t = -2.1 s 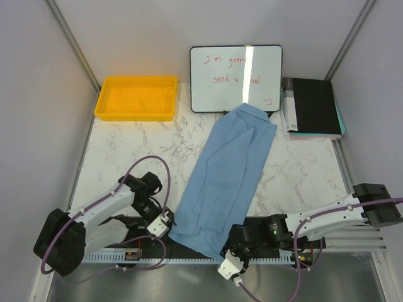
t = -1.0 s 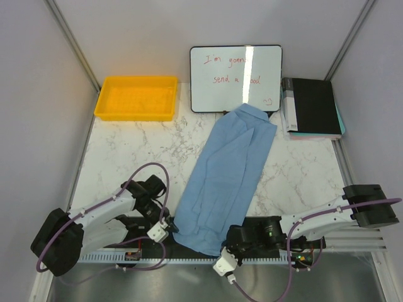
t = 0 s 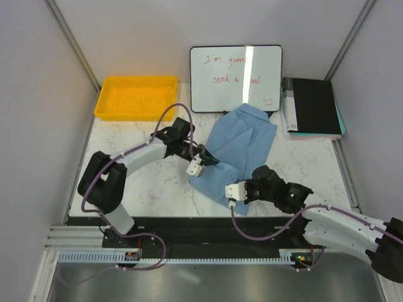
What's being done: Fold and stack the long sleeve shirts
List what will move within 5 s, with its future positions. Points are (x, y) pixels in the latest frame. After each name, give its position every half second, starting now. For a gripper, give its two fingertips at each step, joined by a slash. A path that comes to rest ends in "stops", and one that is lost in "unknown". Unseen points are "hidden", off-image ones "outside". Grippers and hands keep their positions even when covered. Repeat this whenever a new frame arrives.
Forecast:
blue long sleeve shirt: (234, 157) (234, 157) (234, 156) (234, 156) (234, 156) (229, 165) (229, 177) (232, 180) stops
robot's left gripper: (219, 164)/(219, 164) (219, 151)/(219, 151) (219, 140)/(215, 152) (197, 123)/(198, 137) (193, 137)/(196, 144) (161, 130)/(167, 133) (163, 141)/(169, 141) (196, 128)/(201, 127) (208, 129)/(214, 130) (209, 132)/(209, 132) (200, 122)/(205, 124)
robot's right gripper: (243, 184)/(243, 184) (251, 173)/(251, 173) (251, 175)/(251, 160) (257, 156)/(264, 143) (234, 139)/(238, 135) (217, 155)/(218, 152) (217, 177)/(217, 172) (233, 142)/(235, 138) (234, 144)/(236, 141) (235, 142)/(237, 140) (234, 137)/(237, 135)

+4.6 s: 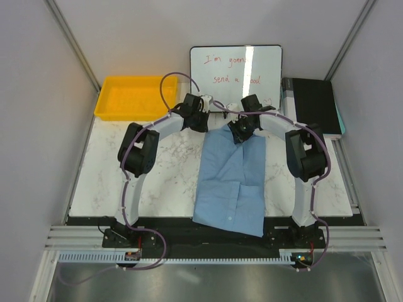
blue long sleeve shirt: (232, 180) (231, 180) (230, 179) (227, 168) (225, 159) (225, 159) (225, 159) (225, 158) (224, 156) stops
robot's left gripper: (207, 130)/(207, 130) (194, 124)/(199, 126) (192, 171)/(199, 173) (197, 168)/(203, 167) (199, 146)/(203, 144) (188, 172)/(196, 169) (194, 182)/(202, 177) (200, 174)/(201, 174) (198, 171)/(198, 171) (194, 164)/(195, 164) (180, 151)/(189, 152)
robot's right gripper: (235, 143)/(238, 140) (234, 133)/(238, 131) (239, 167)/(243, 162) (236, 166)/(239, 164) (230, 150)/(234, 147) (244, 148)/(253, 143) (250, 172)/(257, 170) (249, 168)/(252, 167) (249, 163)/(249, 163) (243, 172)/(243, 172) (247, 159)/(258, 155)

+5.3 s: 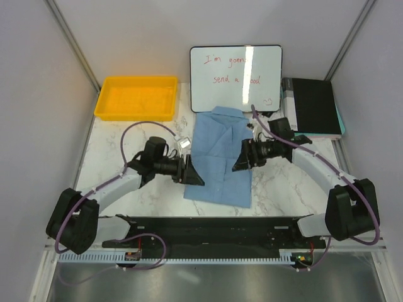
robot's left gripper: (198, 181)/(204, 182) (200, 195)/(208, 191) (202, 174)/(208, 173) (204, 163)/(210, 160) (203, 172)/(207, 172) (199, 181)/(206, 178) (194, 176)/(199, 175) (201, 197)/(209, 195) (200, 188)/(207, 189) (192, 176)/(193, 190) (189, 199)/(186, 208)
robot's right gripper: (233, 169)/(242, 167) (221, 190)/(230, 194) (224, 176)/(231, 173) (227, 167)/(233, 166) (224, 193)/(230, 188) (219, 203)/(228, 202) (221, 196)/(229, 196) (228, 200)/(239, 205) (230, 190)/(239, 193) (233, 175)/(235, 165) (253, 206)/(252, 197)

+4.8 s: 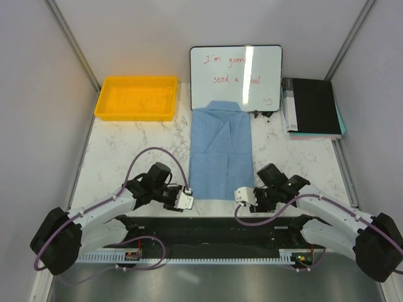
blue long sleeve shirt: (222, 152) (222, 152) (222, 152) (222, 152) (221, 148) (218, 169) (220, 167) (217, 176) (215, 184) stops
robot's left gripper: (189, 198)/(187, 207) (192, 198)/(189, 206) (194, 196)/(192, 202) (193, 196)/(193, 196) (195, 184)/(195, 184) (189, 195)/(189, 195) (192, 160)/(192, 160) (191, 168)/(191, 168) (192, 169)/(190, 181) (211, 174)/(208, 185) (214, 179)/(211, 188)
robot's right gripper: (257, 210)/(255, 202) (252, 205)/(250, 199) (249, 201)/(248, 198) (249, 199)/(249, 199) (247, 185)/(247, 185) (251, 182)/(251, 182) (247, 160)/(247, 160) (244, 174)/(244, 174) (245, 172)/(246, 166) (222, 146)/(226, 144) (216, 154)/(220, 152)

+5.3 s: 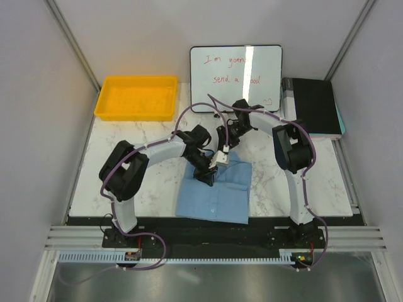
blue long sleeve shirt: (215, 187) (215, 188) (216, 186) (216, 182) (217, 178) (217, 176) (217, 175) (217, 175) (216, 175) (215, 170) (215, 164)
robot's left gripper: (213, 183)/(213, 186) (214, 179)/(214, 179) (219, 167)/(219, 167) (221, 154)/(221, 154) (222, 153)/(222, 153) (218, 145)/(218, 151) (194, 134)/(197, 145) (196, 140)/(200, 150) (195, 148)/(196, 148) (194, 148)/(194, 148) (194, 140)/(194, 140)
robot's right gripper: (218, 155)/(220, 154) (219, 159)/(219, 159) (219, 161)/(219, 161) (219, 161)/(219, 161) (219, 159)/(219, 159) (219, 143)/(221, 142) (239, 140)/(245, 135) (243, 156)/(248, 152) (244, 154)/(249, 150) (245, 151)/(245, 151) (243, 143)/(243, 142)

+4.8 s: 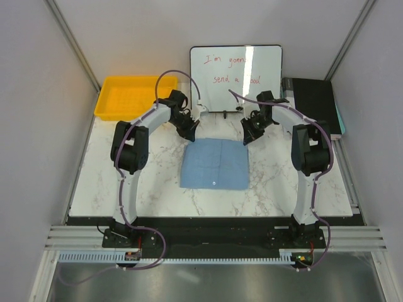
blue long sleeve shirt: (215, 164) (215, 163) (210, 159) stops
robot's left gripper: (194, 141)/(194, 141) (191, 138)/(191, 138) (190, 135)/(190, 135) (179, 114)/(190, 123) (192, 143)/(202, 146) (204, 166)/(212, 160) (190, 174)/(196, 166) (202, 131)/(209, 128) (195, 135)/(203, 127) (192, 130)/(201, 125) (197, 150)/(206, 144)
robot's right gripper: (244, 144)/(244, 144) (241, 137)/(241, 137) (240, 138)/(240, 138) (238, 111)/(252, 107) (227, 131)/(237, 137) (207, 152)/(214, 161) (222, 164)/(229, 172) (213, 133)/(219, 136) (220, 134)/(226, 140) (227, 129)/(234, 135) (221, 149)/(228, 155)

